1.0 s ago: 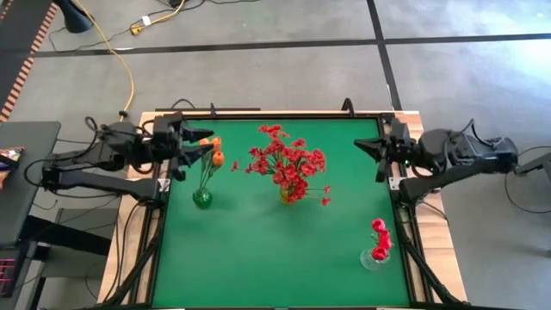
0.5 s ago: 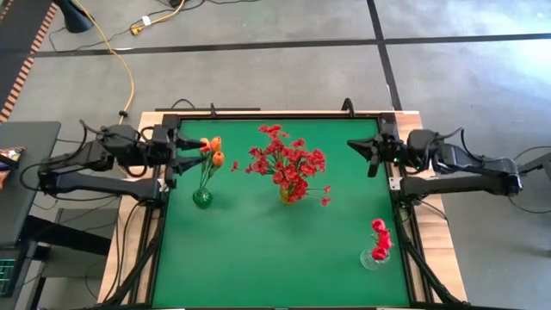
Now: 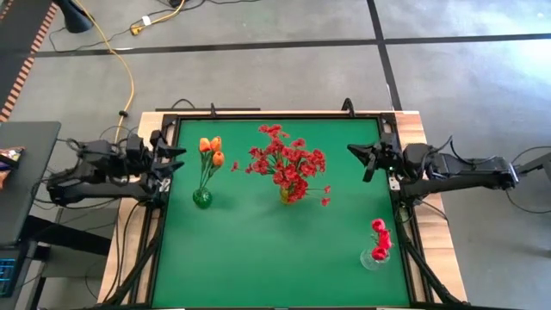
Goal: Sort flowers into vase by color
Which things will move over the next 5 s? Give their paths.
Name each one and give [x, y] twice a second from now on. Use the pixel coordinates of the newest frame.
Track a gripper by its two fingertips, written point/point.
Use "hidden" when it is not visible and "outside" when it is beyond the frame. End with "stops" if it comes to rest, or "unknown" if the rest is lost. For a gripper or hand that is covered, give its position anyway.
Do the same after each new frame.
robot's left gripper: [187, 151]/[185, 162] [201, 162]/[199, 172] [210, 175]/[207, 184] [211, 176]/[208, 186] [210, 176]/[209, 186] [211, 170]/[210, 179] [209, 169]/[208, 179] [211, 168]/[210, 178] [211, 168]/[210, 177] [211, 171]/[210, 181] [215, 177]/[215, 187]
robot's right gripper: [347, 146]/[347, 146] [353, 151]/[353, 151] [356, 156]/[356, 156] [356, 157]/[356, 156] [356, 157]/[356, 157] [356, 158]/[356, 157] [355, 159]/[355, 158] [348, 173]/[348, 173] [344, 183]/[344, 182] stops

